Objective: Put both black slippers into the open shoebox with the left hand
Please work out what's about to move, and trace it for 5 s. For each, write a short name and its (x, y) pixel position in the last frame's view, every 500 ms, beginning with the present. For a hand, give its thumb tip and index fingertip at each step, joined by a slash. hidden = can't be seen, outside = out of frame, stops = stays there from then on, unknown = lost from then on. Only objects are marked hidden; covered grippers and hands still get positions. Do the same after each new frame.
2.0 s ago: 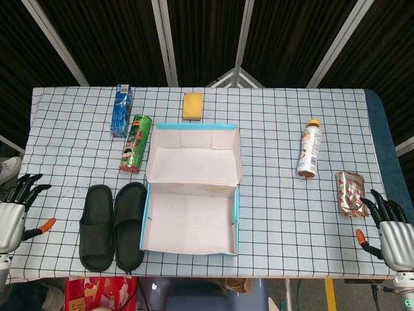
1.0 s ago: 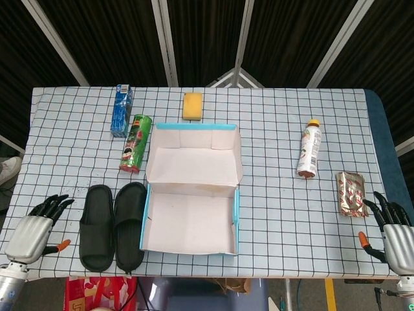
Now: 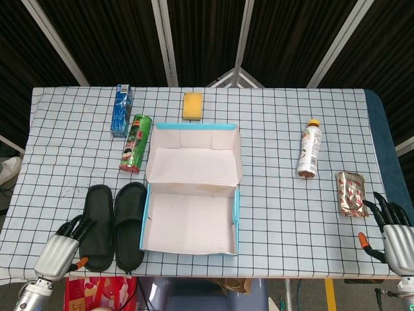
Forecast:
black slipper: (97, 228) (97, 228) (93, 227) (72, 204) (121, 180) (169, 178) (190, 185) (192, 192) (195, 194) (190, 195) (186, 196)
left robot hand: (87, 259)/(96, 221) (89, 258)/(99, 220) (85, 255)/(91, 223) (61, 236)/(63, 206) (87, 201)/(117, 189) (132, 182)/(172, 184) (156, 184)/(194, 191) (161, 190)/(197, 197) (163, 192)/(199, 200) (158, 195)/(195, 201) (157, 202)/(199, 207)
right robot hand: (360, 233)/(362, 201) (357, 233)/(359, 201) (354, 233)/(355, 201) (353, 233)/(354, 202) (353, 233)/(354, 202) (354, 233)/(355, 201) stops

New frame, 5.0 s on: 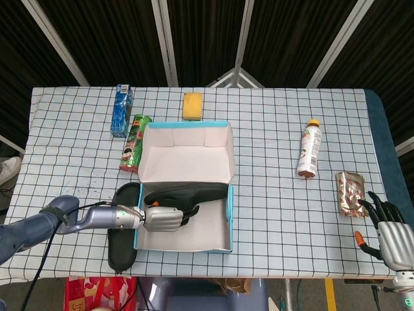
black slipper: (125, 227) (125, 227) (125, 227) (125, 227) (125, 227) (125, 227) (125, 227) (125, 227) (125, 227) (124, 227) (116, 214)
left robot hand: (157, 202)/(199, 207) (160, 200)/(203, 206) (161, 200)/(207, 210) (156, 203)/(199, 209) (142, 207)/(180, 197) (101, 217)/(105, 172) (105, 220)/(107, 176) (117, 223)/(120, 185) (121, 224)/(125, 189) (119, 223)/(125, 189) (108, 212)/(117, 177)

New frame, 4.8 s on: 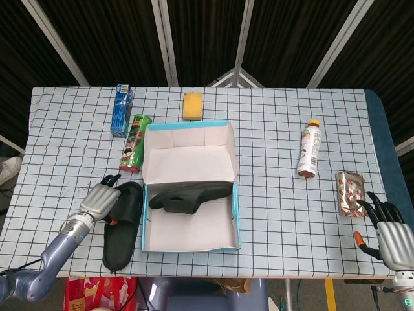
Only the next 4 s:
black slipper: (123, 226) (105, 195) (165, 209) (202, 222) (200, 230) (192, 232) (185, 231) stops
left robot hand: (117, 222)/(125, 189) (94, 196)/(106, 159) (159, 209)/(182, 185) (200, 220)/(228, 203) (203, 225)/(227, 208) (200, 226)/(221, 210) (195, 223)/(217, 206) (180, 219)/(204, 201) (160, 216)/(185, 202)

